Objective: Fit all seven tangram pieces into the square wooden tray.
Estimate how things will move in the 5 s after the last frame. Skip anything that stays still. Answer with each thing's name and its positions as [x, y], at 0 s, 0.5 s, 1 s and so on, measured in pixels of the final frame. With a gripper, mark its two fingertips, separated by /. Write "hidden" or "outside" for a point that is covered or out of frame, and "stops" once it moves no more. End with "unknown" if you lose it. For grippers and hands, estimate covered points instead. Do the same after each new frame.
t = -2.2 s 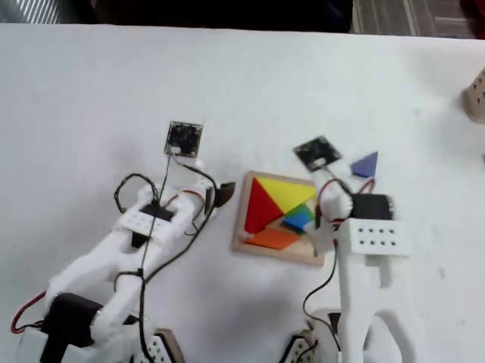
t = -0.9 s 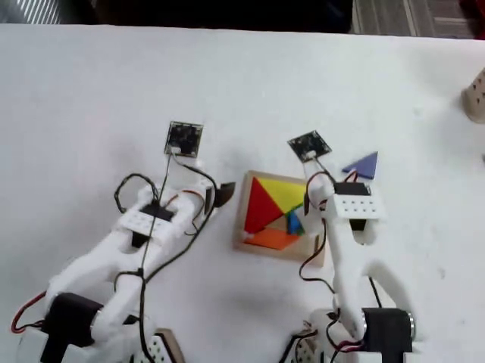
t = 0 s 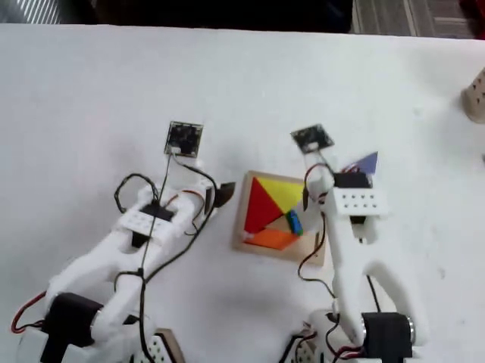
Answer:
right gripper: [316, 214]/[323, 211] [300, 222]/[307, 218] [300, 215]/[307, 212] [301, 209]/[308, 206] [292, 212]/[299, 208] [301, 205]/[307, 202] [306, 204]/[313, 201] [312, 203]/[318, 200] [317, 202]/[324, 199] [314, 204]/[321, 201] [318, 211]/[325, 208]

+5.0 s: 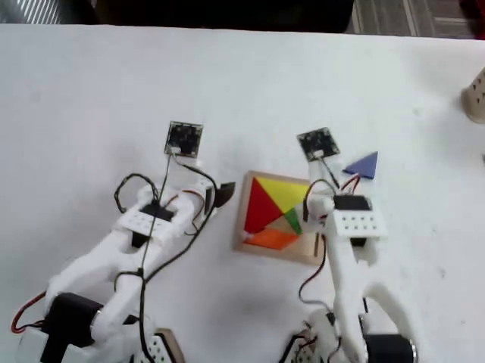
purple triangle: [365, 167] [365, 167] [365, 167] [365, 167] [365, 167] [365, 167] [365, 167] [365, 167] [365, 167] [377, 179] [385, 185]
left gripper: [202, 180]/[234, 184] [196, 177]/[209, 180] [192, 177]/[200, 179] stops
right gripper: [318, 211]/[325, 208] [301, 226]/[308, 221] [294, 236]/[301, 231] [302, 233]/[309, 228] [343, 209]/[357, 207] [363, 181]/[385, 182] [355, 170]/[380, 171] [350, 161]/[376, 163] [352, 163]/[380, 166] [358, 171]/[385, 175] [374, 173]/[398, 181]

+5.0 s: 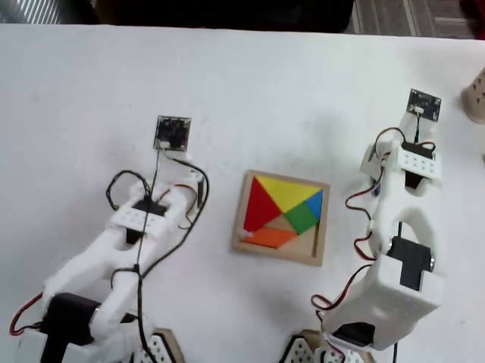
purple triangle: [385, 185] [385, 185] [386, 185] [387, 199] [388, 213] [400, 260] [421, 268] [421, 268] hidden hidden hidden
right gripper: [374, 173]/[398, 181] [375, 172]/[398, 179] [376, 170]/[399, 176] [381, 182]/[404, 187] [386, 194]/[408, 198] [394, 242]/[420, 241] [447, 260]/[462, 260] [438, 261]/[439, 248] [440, 266]/[436, 253] [427, 282]/[422, 268] [419, 285]/[422, 271]

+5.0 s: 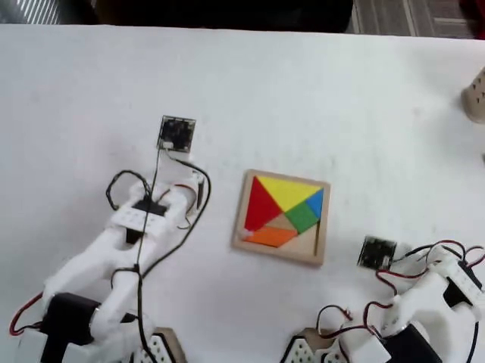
purple triangle: hidden hidden [448, 288] [448, 288] hidden hidden [450, 279] [450, 278] hidden hidden hidden
right gripper: [419, 285]/[422, 271] [433, 290]/[438, 277] [446, 294]/[454, 282] [452, 295]/[460, 283] [451, 293]/[460, 281] [453, 289]/[463, 278] [453, 282]/[465, 272] [445, 277]/[460, 268] [438, 276]/[457, 269] [430, 276]/[453, 271] [428, 275]/[452, 270]

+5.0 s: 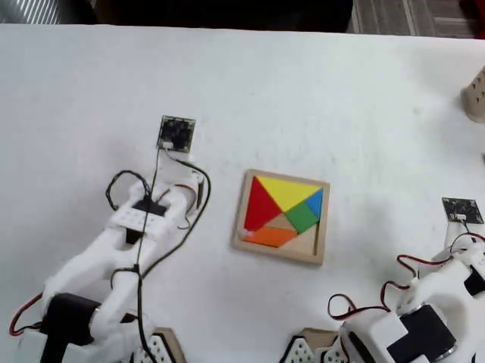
left gripper: [194, 175]/[202, 178] [194, 175]/[202, 178] [194, 175]/[202, 178] [194, 175]/[202, 178] [194, 175]/[202, 178] [187, 173]/[195, 176] [173, 166]/[181, 167] [176, 168]/[184, 170] [199, 174]/[206, 178] [244, 167]/[250, 172] [272, 182]/[279, 187]
right gripper: [428, 275]/[452, 270] [426, 278]/[447, 274] [431, 277]/[451, 274] [434, 269]/[452, 267] [427, 234]/[444, 232] [340, 192]/[352, 181] [294, 203]/[304, 190] [294, 210]/[306, 197] [347, 211]/[372, 207] [376, 249]/[401, 250] [381, 259]/[407, 260]

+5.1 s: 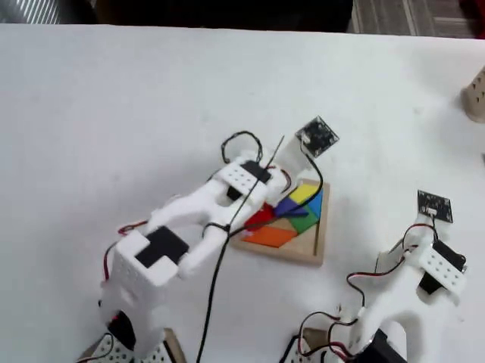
purple triangle: [286, 206] [286, 206] [285, 209] [284, 212] [298, 218] [309, 229] [311, 235] hidden hidden hidden hidden
left gripper: [278, 185]/[284, 190] [275, 190]/[281, 196] [274, 192]/[280, 198] [273, 194]/[279, 199] [287, 204]/[293, 209] [301, 215]/[307, 220] [309, 218]/[315, 223] [313, 227]/[319, 233] [323, 235]/[328, 241] [318, 237]/[323, 244] [305, 237]/[311, 244]

